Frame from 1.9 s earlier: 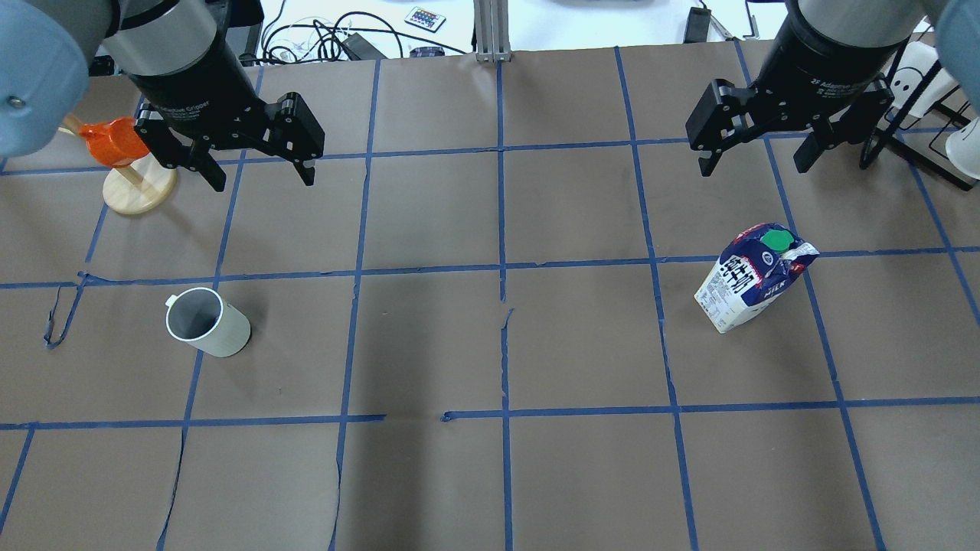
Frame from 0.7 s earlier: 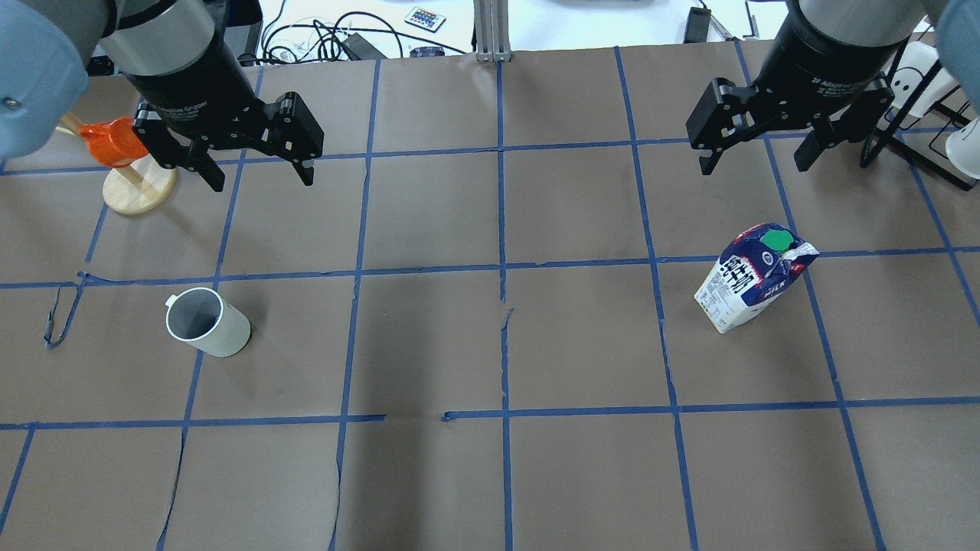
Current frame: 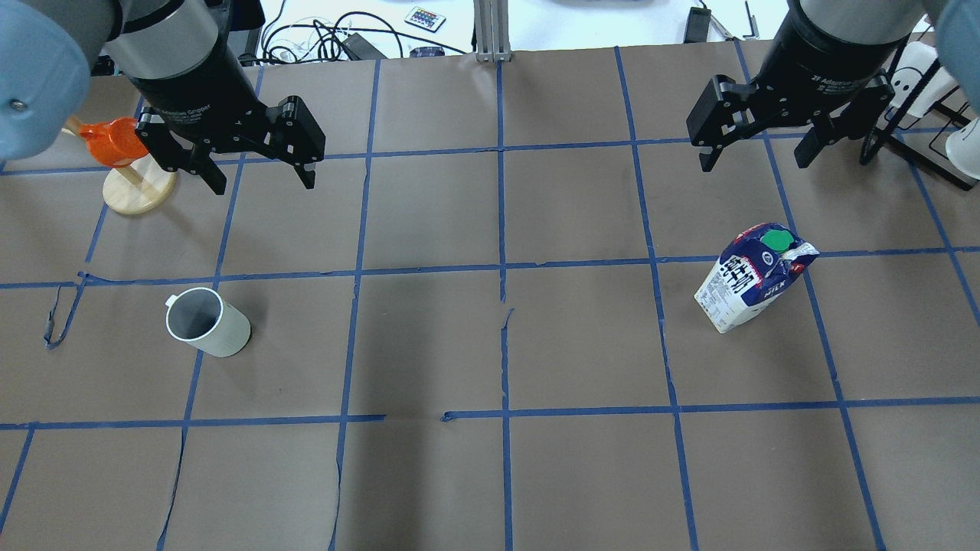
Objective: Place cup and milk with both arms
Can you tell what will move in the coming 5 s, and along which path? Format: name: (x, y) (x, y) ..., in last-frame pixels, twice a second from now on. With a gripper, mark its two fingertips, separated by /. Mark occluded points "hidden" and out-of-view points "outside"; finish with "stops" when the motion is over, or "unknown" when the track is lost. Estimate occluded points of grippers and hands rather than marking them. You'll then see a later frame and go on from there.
robot's left gripper: (227, 189)/(309, 182) (227, 191)/(309, 184) (227, 191)/(308, 184) (224, 188)/(306, 181) (221, 187)/(303, 180) (222, 188)/(303, 181) (205, 211)/(283, 202) (186, 278)/(255, 262) (190, 317)/(250, 308) (196, 314)/(250, 310) (218, 315)/(235, 314)
robot's right gripper: (707, 164)/(794, 161) (708, 163)/(795, 161) (708, 165)/(795, 162) (707, 168)/(794, 165) (707, 172)/(793, 170) (708, 166)/(795, 163) (703, 169)/(789, 166) (703, 174)/(787, 171) (699, 193)/(778, 190) (739, 204)/(812, 190) (745, 231)/(810, 213)

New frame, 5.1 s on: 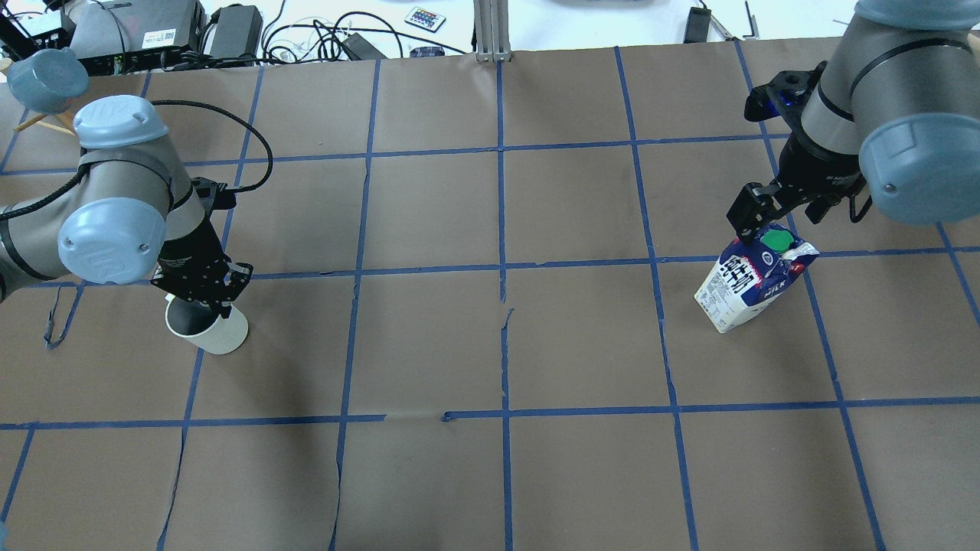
white mug: (207, 321) (247, 293) (287, 264) (387, 221) (479, 199) (493, 210) (497, 209) stops
blue and white milk carton: (753, 277) (753, 277) (753, 277) (753, 277) (755, 277) (763, 252) (724, 222) (677, 191) (617, 171) (590, 174) (570, 181)
robot's left gripper: (224, 313)/(226, 313) (227, 285)/(229, 284) (286, 247)/(288, 246) (402, 194)/(404, 192) (494, 169)/(495, 167) (509, 184)/(511, 181) (491, 178)/(512, 146) (403, 145)/(450, 104) (271, 150)/(338, 124) (224, 189)/(298, 172) (222, 200)/(297, 189)
robot's right gripper: (745, 239)/(809, 219) (744, 260)/(805, 240) (744, 261)/(801, 243) (748, 263)/(801, 247) (763, 260)/(789, 253) (770, 237)/(795, 230) (745, 203)/(771, 201) (688, 166)/(714, 167) (617, 142)/(641, 145) (590, 142)/(613, 147) (567, 153)/(590, 158)

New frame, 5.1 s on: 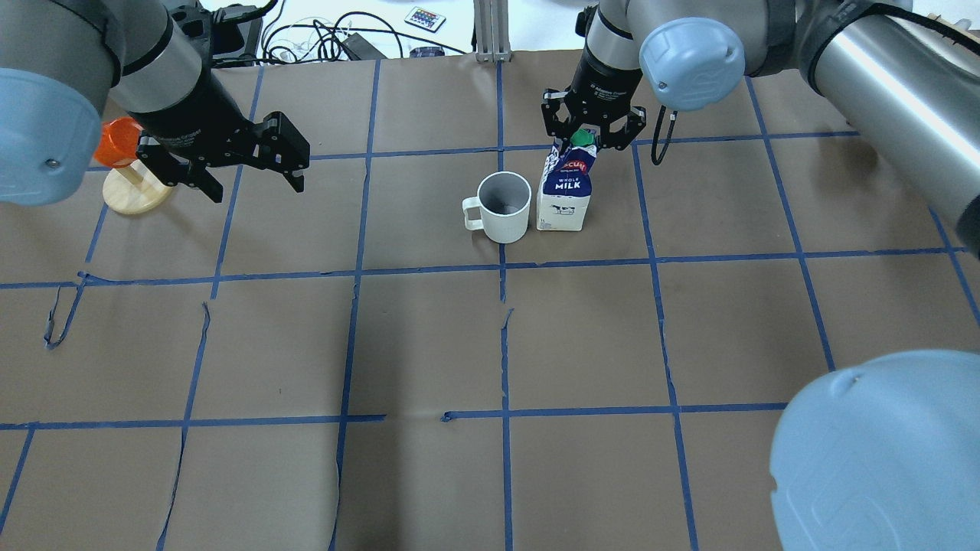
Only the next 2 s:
robot's right gripper: (564, 155)/(587, 159) (560, 156)/(583, 160) (551, 144)/(601, 152) (575, 133)/(642, 142) (629, 138)/(705, 141)

